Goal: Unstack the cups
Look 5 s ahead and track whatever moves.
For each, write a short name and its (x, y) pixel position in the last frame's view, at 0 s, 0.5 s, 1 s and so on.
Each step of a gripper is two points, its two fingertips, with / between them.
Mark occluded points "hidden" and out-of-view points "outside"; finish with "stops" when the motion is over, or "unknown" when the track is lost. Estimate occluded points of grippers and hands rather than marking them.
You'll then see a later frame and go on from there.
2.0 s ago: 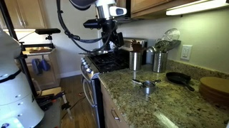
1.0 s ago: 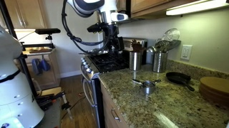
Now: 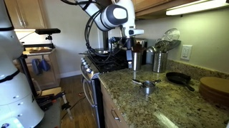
gripper: (131, 67)/(131, 64) (136, 77)/(138, 73) (137, 83)/(139, 79) (137, 85)/(139, 83) (138, 85)/(138, 84) (139, 84)/(139, 84) (137, 84)/(139, 82) (137, 83)/(140, 80) (142, 84)/(145, 80) stops

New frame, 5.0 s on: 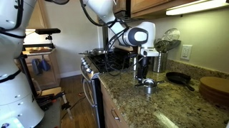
medium steel measuring cup: (149, 84) (150, 85) (150, 85) (149, 84) (149, 82) (148, 78) (145, 76) (138, 76) (128, 77) (124, 77) (124, 78)
small steel measuring cup: (148, 83) (149, 84) (149, 84) (149, 83) (148, 80) (147, 77) (144, 74) (137, 76) (127, 80) (124, 83) (124, 83)
gripper: (141, 84)/(144, 80) (141, 83)/(143, 82) (141, 83)/(143, 82) (142, 81)/(143, 80) (141, 79)/(143, 77) (141, 75)/(142, 73) (139, 72)/(140, 71) (136, 70)/(136, 69) (133, 68)/(133, 68) (132, 70)/(132, 68) (132, 69)/(131, 67)

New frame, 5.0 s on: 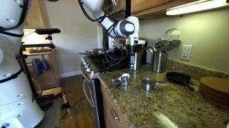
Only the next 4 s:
gripper: (132, 69)/(131, 67) (132, 69)/(131, 66) (130, 70)/(129, 66) (128, 71)/(127, 68) (126, 73)/(125, 70) (125, 75)/(124, 71) (124, 75)/(124, 73) stops

